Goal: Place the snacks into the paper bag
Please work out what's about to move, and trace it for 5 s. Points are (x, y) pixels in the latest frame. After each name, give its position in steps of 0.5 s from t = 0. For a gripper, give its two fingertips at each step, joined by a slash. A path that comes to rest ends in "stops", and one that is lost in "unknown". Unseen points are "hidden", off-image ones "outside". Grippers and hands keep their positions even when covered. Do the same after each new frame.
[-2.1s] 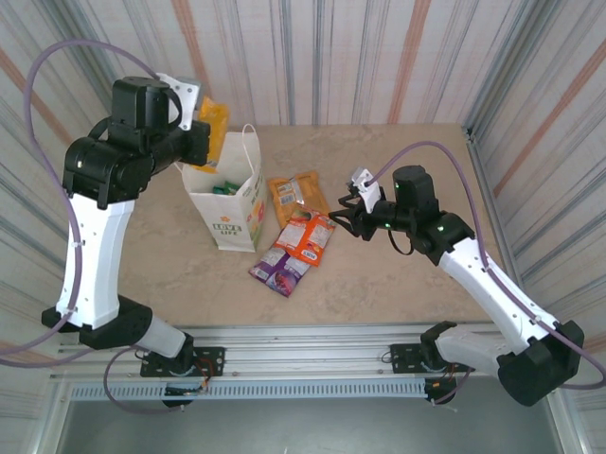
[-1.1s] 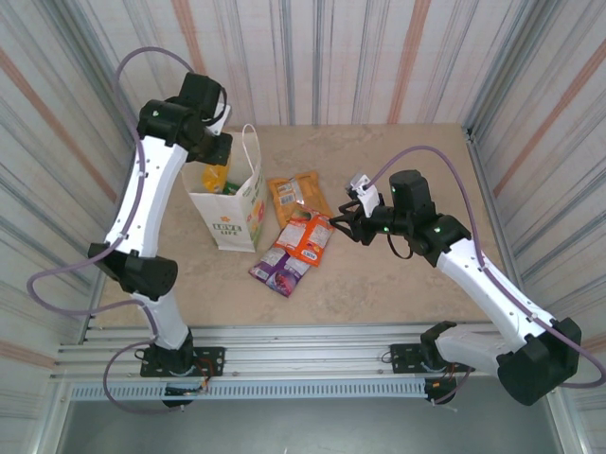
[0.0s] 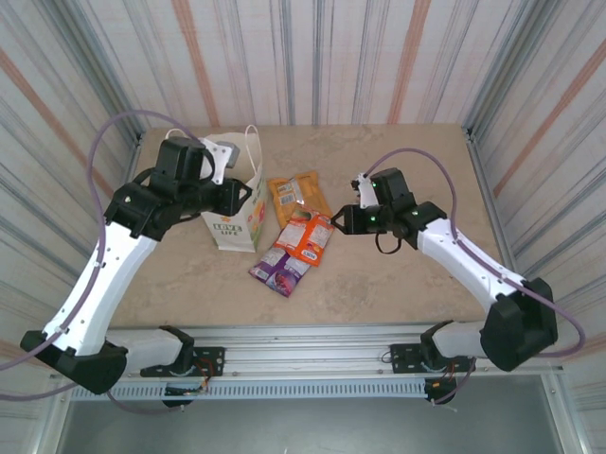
red-orange fruit candy packet: (306, 236) (306, 236) (306, 236) (304, 236) (306, 233) (337, 209) (334, 184) (330, 168) (327, 168) (312, 161) (263, 142)
robot's left gripper: (237, 190)/(250, 192) (246, 189)/(258, 190) (252, 190)/(263, 192) (252, 190)/(264, 192) (254, 190)/(265, 192) (263, 188)/(278, 191) (283, 181)/(297, 187) (307, 169)/(316, 180) (315, 171)/(317, 178) (305, 173)/(307, 175) (257, 145)/(262, 147)
robot's right gripper: (333, 222)/(346, 221) (331, 238)/(341, 247) (326, 233)/(333, 244) (320, 231)/(323, 238) (324, 230)/(325, 231) (349, 206)/(350, 206) (355, 165)/(355, 165) (350, 164)/(350, 164) (350, 155)/(350, 155) (351, 158)/(352, 158) (350, 174)/(355, 176)

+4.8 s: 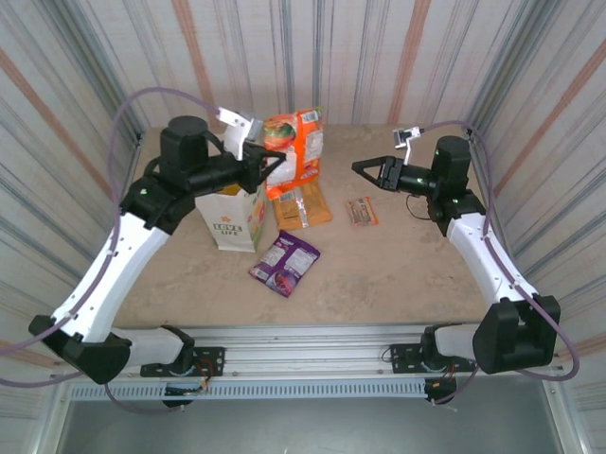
red-orange fruit candy packet: (293, 152) (220, 126) (216, 144) (212, 163) (215, 174) (222, 181) (226, 185) stops
robot's left gripper: (280, 155)/(283, 158) (209, 131)/(214, 132) (192, 149)/(198, 150) (199, 168)/(204, 168) (206, 167)/(212, 167) (205, 159)/(220, 160) (221, 182)/(235, 183) (226, 205)/(239, 204) (232, 202)/(244, 201) stops
robot's right gripper: (353, 167)/(357, 169) (344, 182)/(349, 184) (339, 189)/(345, 193) (337, 196)/(343, 199) (336, 198)/(343, 202) (337, 200)/(343, 204) (331, 211)/(339, 214) (325, 238)/(336, 245) (315, 251)/(326, 262) (309, 251)/(322, 260) (304, 255)/(316, 259)

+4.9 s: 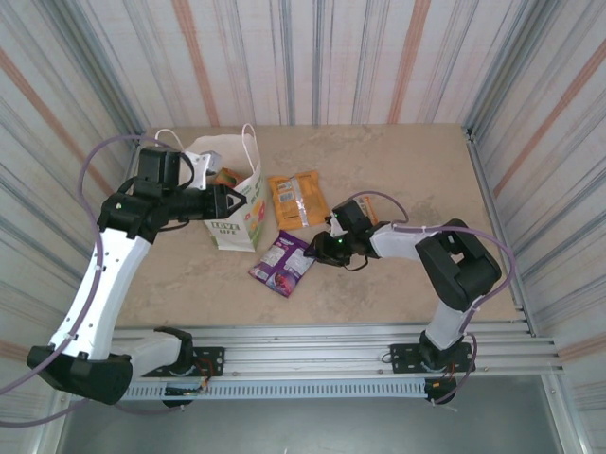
purple candy packet: (285, 263) (284, 262) (283, 260) (305, 249) (327, 238) (334, 236) (332, 242) (330, 247) (331, 257) (334, 265) (337, 267)
robot's left gripper: (233, 202)/(245, 201) (234, 201)/(246, 200) (234, 198)/(246, 196) (236, 198)/(248, 197) (250, 196)/(261, 199) (267, 199)/(277, 208) (285, 204)/(292, 218) (304, 218)/(307, 237) (313, 220)/(312, 244) (329, 230)/(321, 254) (332, 238)/(326, 253)
robot's right gripper: (305, 255)/(317, 259) (306, 261)/(310, 261) (312, 258)/(312, 258) (322, 242)/(322, 242) (333, 229)/(333, 229) (341, 230)/(341, 230) (338, 237)/(338, 237) (338, 244)/(338, 244) (338, 256)/(338, 256) (340, 265)/(340, 265) (344, 267)/(344, 267)

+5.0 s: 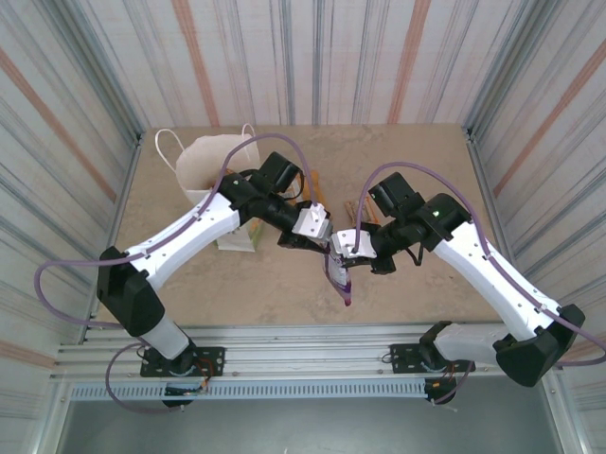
purple candy packet: (337, 267) (335, 263) (340, 248) (342, 243) (346, 240) (348, 214) (344, 200) (339, 201) (336, 203) (331, 197) (304, 171)
robot's left gripper: (332, 237)/(326, 253) (328, 241)/(328, 241) (332, 229)/(332, 229) (331, 227)/(331, 227) (328, 219)/(328, 228) (305, 190)/(317, 217) (306, 191)/(316, 216) (319, 193)/(323, 214) (324, 199)/(325, 212) (322, 202)/(323, 207) (295, 173)/(297, 176)
robot's right gripper: (344, 267)/(344, 267) (348, 265)/(346, 252) (346, 267)/(353, 242) (349, 258)/(356, 239) (353, 252)/(355, 245) (356, 223)/(358, 217) (352, 206)/(353, 200) (346, 212)/(346, 205) (344, 213)/(344, 206) (344, 216)/(345, 200) (345, 213)/(354, 193)

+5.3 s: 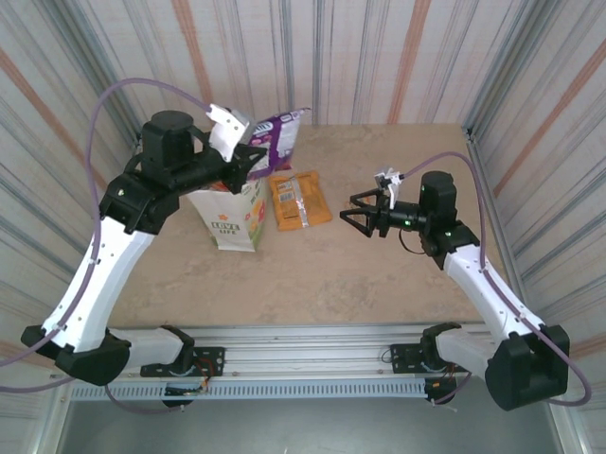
purple candy packet: (271, 146) (223, 112) (208, 132) (215, 166) (219, 172) (224, 169) (234, 184) (237, 188) stops
robot's left gripper: (261, 149)/(264, 152) (212, 122)/(216, 124) (195, 140)/(198, 141) (211, 165)/(214, 166) (210, 175)/(213, 175) (220, 165)/(223, 164) (221, 177)/(229, 175) (211, 146)/(227, 147) (221, 162)/(238, 167) (227, 172)/(243, 176) (227, 172)/(243, 176)
robot's right gripper: (341, 214)/(350, 200) (339, 212)/(348, 201) (338, 212)/(347, 202) (338, 212)/(347, 203) (337, 211)/(346, 205) (337, 211)/(346, 205) (337, 211)/(346, 205) (339, 209)/(351, 204) (333, 200)/(349, 200) (311, 199)/(330, 200) (305, 199)/(323, 200)

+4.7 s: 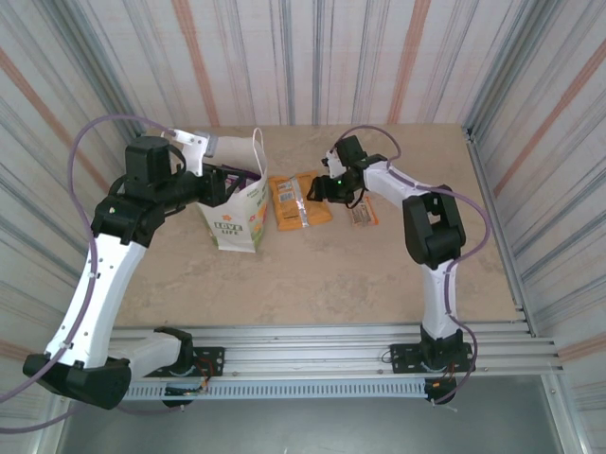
orange pouch with silver seam: (299, 200) (297, 200) (299, 199) (313, 185) (323, 182) (322, 180) (321, 177) (319, 175) (315, 171) (293, 160) (237, 137)
robot's left gripper: (226, 172)/(242, 176) (228, 172)/(244, 176) (228, 171)/(244, 175) (232, 171)/(247, 174) (241, 177)/(255, 178) (264, 178)/(278, 181) (281, 184)/(295, 186) (295, 175)/(306, 176) (304, 175)/(305, 175) (287, 161)/(287, 161) (219, 139)/(219, 139)
robot's right gripper: (309, 199)/(328, 200) (306, 199)/(319, 201) (313, 201)/(313, 201) (327, 190)/(327, 190) (340, 189)/(340, 190) (347, 189)/(347, 189) (343, 189)/(343, 189) (338, 189)/(338, 189) (337, 189)/(337, 189) (338, 186)/(347, 185) (338, 187)/(347, 187)

